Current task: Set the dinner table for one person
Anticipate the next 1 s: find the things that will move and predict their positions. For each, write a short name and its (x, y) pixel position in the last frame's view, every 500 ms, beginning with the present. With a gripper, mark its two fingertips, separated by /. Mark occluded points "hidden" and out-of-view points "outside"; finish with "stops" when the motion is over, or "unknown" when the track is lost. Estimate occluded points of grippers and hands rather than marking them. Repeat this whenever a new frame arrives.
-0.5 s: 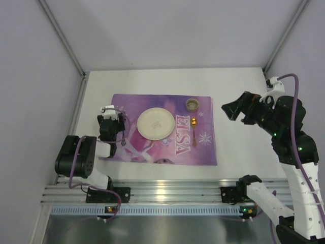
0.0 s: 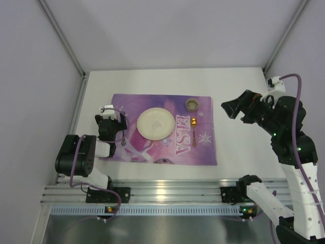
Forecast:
robot's right gripper: (223, 103)/(239, 106) (219, 104)/(233, 107) (217, 106)/(230, 106)

